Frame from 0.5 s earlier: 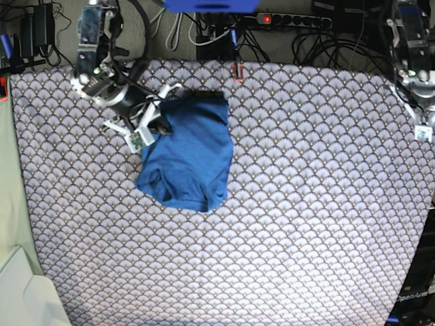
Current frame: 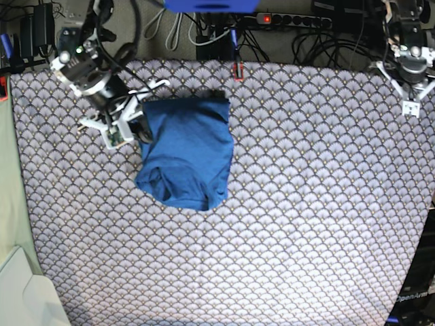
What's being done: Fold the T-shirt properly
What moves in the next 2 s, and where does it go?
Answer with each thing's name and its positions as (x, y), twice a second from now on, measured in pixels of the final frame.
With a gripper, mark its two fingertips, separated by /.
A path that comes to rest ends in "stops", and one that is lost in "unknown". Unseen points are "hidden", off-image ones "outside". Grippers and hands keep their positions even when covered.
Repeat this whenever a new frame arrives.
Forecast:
robot's left gripper: (405, 87)/(405, 87) (368, 43)/(367, 43) (306, 18)/(306, 18) (299, 14)/(299, 14) (303, 15)/(303, 15)
robot's right gripper: (150, 137)/(149, 138) (85, 75)/(84, 75) (110, 17)/(110, 17) (142, 3)/(141, 3) (124, 4)/(123, 4)

